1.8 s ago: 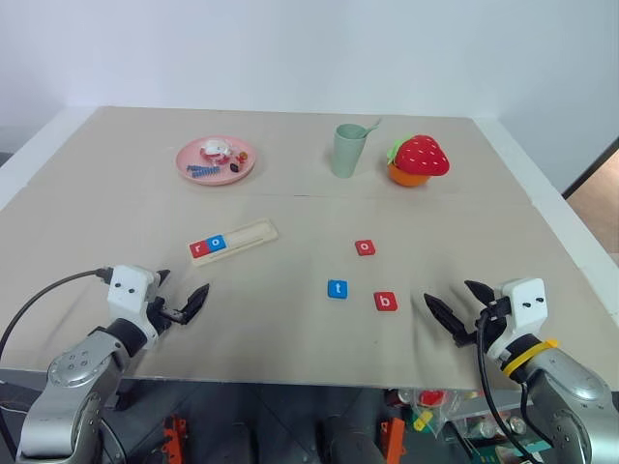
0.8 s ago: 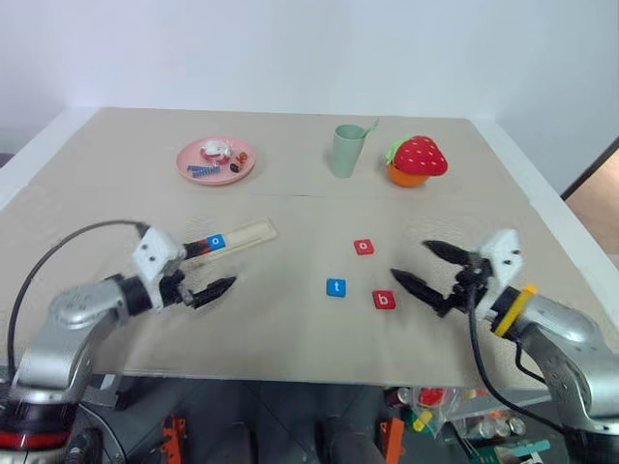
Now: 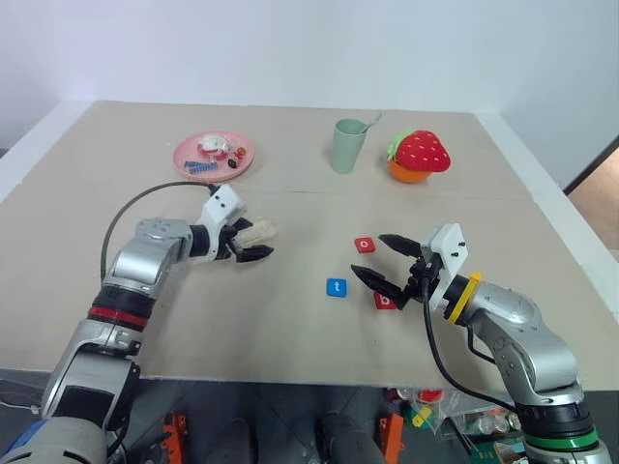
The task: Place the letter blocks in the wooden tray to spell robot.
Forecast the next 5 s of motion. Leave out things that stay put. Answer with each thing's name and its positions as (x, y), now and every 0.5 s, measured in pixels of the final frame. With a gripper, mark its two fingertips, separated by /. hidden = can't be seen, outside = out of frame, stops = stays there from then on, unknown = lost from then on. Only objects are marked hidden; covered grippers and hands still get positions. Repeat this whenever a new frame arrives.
wooden tray: (232, 241) (232, 240) (231, 241) (241, 255) (257, 277) (263, 283) (266, 284) (270, 285) stops
left gripper: (275, 249)/(253, 224) (265, 257)/(249, 232) (258, 250)/(249, 236) (260, 264)/(258, 254) (269, 294)/(271, 282) (270, 302)/(274, 290) (272, 304)/(277, 292) (274, 305)/(280, 294) (274, 315)/(287, 289) (275, 325)/(291, 285) (278, 329)/(277, 288)
right gripper: (350, 265)/(378, 236) (352, 263)/(381, 236) (352, 262)/(381, 234) (349, 266)/(376, 236) (343, 276)/(368, 240) (347, 273)/(373, 239) (349, 271)/(375, 238) (351, 269)/(378, 238) (348, 276)/(373, 242) (347, 285)/(368, 246) (355, 280)/(374, 243)

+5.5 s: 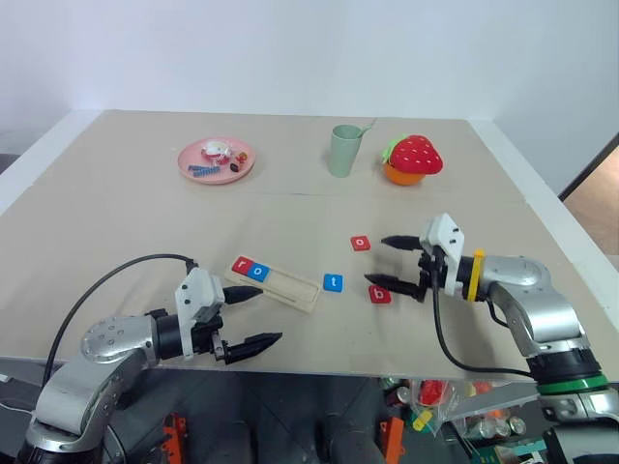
red letter b block: (380, 294) (378, 294) (378, 294) (374, 289) (348, 265) (299, 255) (280, 274) (275, 285) stops
left gripper: (282, 334)/(263, 291) (293, 344)/(276, 296) (299, 349)/(282, 300) (301, 353)/(282, 305) (292, 332)/(268, 291) (275, 306)/(245, 275) (264, 303)/(234, 274) (266, 300)/(234, 272) (269, 301)/(237, 273) (272, 303)/(240, 275) (275, 308)/(245, 277)
right gripper: (364, 276)/(380, 241) (367, 299)/(377, 263) (366, 311)/(373, 275) (360, 308)/(371, 276) (339, 279)/(353, 257) (294, 265)/(309, 249) (277, 283)/(288, 266) (271, 295)/(283, 277) (271, 291)/(283, 273) (268, 291)/(283, 268) (278, 275)/(300, 247)

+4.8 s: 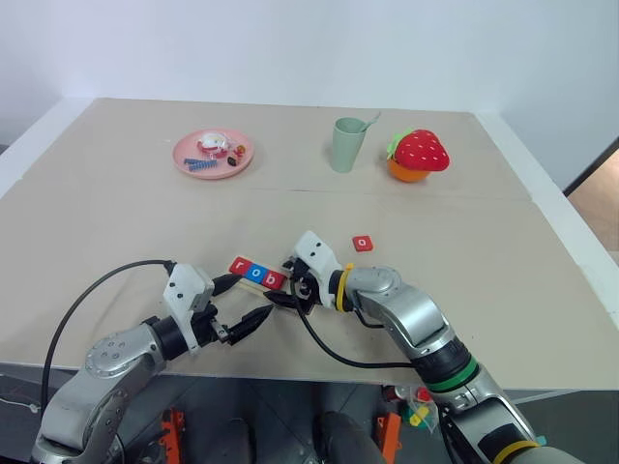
red letter o block: (363, 244) hidden (362, 242) (365, 243) (362, 247) (361, 266) (369, 271) (372, 277) stops
left gripper: (274, 304)/(243, 276) (277, 312)/(249, 278) (288, 333)/(267, 288) (289, 333)/(266, 289) (291, 340)/(269, 296) (290, 341)/(268, 298) (291, 342)/(270, 297) (292, 345)/(271, 299) (295, 350)/(274, 303) (292, 349)/(271, 302) (290, 345)/(269, 301)
right gripper: (263, 293)/(283, 264) (300, 248)/(325, 222) (348, 239)/(376, 222) (348, 237)/(371, 225) (353, 249)/(368, 237) (352, 269)/(365, 256) (358, 274)/(372, 260) (366, 274)/(388, 254) (373, 275)/(393, 245) (361, 285)/(369, 260) (360, 281)/(369, 264)

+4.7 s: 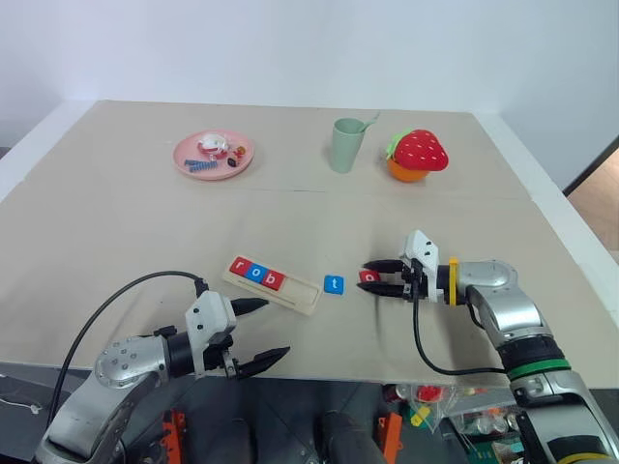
red letter o block: (369, 277) (377, 275) (336, 275) (306, 278) (296, 285) (293, 287) stops
left gripper: (290, 347)/(269, 302) (290, 344)/(269, 301) (280, 326)/(256, 287) (271, 314)/(246, 279) (267, 313)/(242, 278) (267, 314)/(241, 279) (272, 321)/(249, 281) (278, 324)/(257, 284) stops
right gripper: (356, 284)/(362, 266) (363, 278)/(374, 263) (317, 274)/(333, 261) (286, 276)/(303, 264) (280, 286)/(294, 271) (271, 288)/(290, 271) (291, 274)/(314, 254) (302, 278)/(315, 265) (296, 292)/(299, 287) (299, 289)/(302, 284) (302, 286)/(305, 281)

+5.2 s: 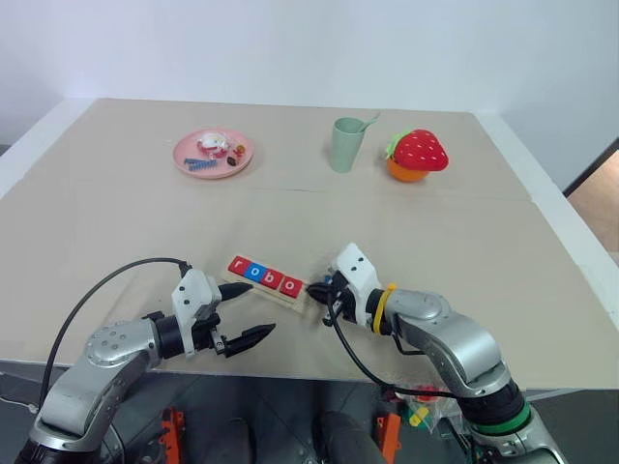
blue letter t block: (333, 284) hidden hidden (331, 285) (329, 287) (328, 288) (328, 288) (329, 288) (329, 287) (327, 281) (306, 275)
left gripper: (276, 324)/(253, 286) (276, 324)/(253, 285) (280, 328)/(258, 288) (286, 332)/(266, 289) stops
right gripper: (306, 289)/(309, 285) (295, 289)/(299, 283) (306, 285)/(316, 269) (322, 287)/(338, 259) (325, 284)/(334, 269) (328, 280)/(331, 276) (324, 289)/(334, 276) (320, 298)/(337, 275) (320, 298)/(336, 278) (322, 288)/(335, 273) (300, 284)/(313, 266)

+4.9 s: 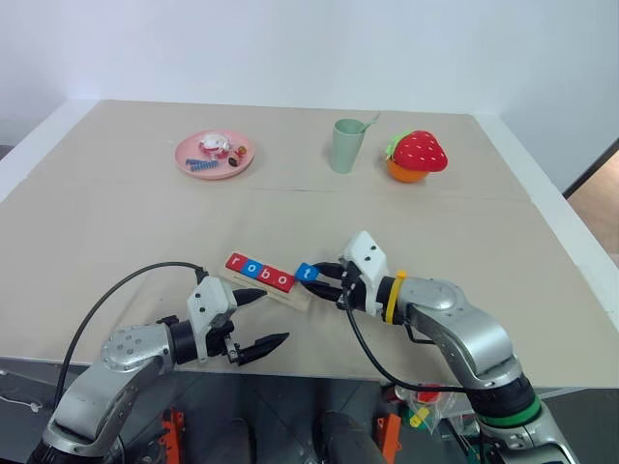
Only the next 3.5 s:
blue letter t block: (307, 274) (304, 280) (302, 285) stops
left gripper: (289, 333)/(267, 292) (289, 333)/(266, 292) (288, 333)/(265, 292) (284, 332)/(261, 292) (264, 327)/(241, 290) (260, 331)/(237, 294) (264, 331)/(241, 293) (267, 332)/(244, 293)
right gripper: (301, 282)/(313, 265) (297, 290)/(310, 270) (293, 298)/(307, 275) (291, 302)/(309, 273) (299, 299)/(308, 284) (298, 292)/(301, 288) (296, 295)/(299, 290) (294, 297)/(298, 292)

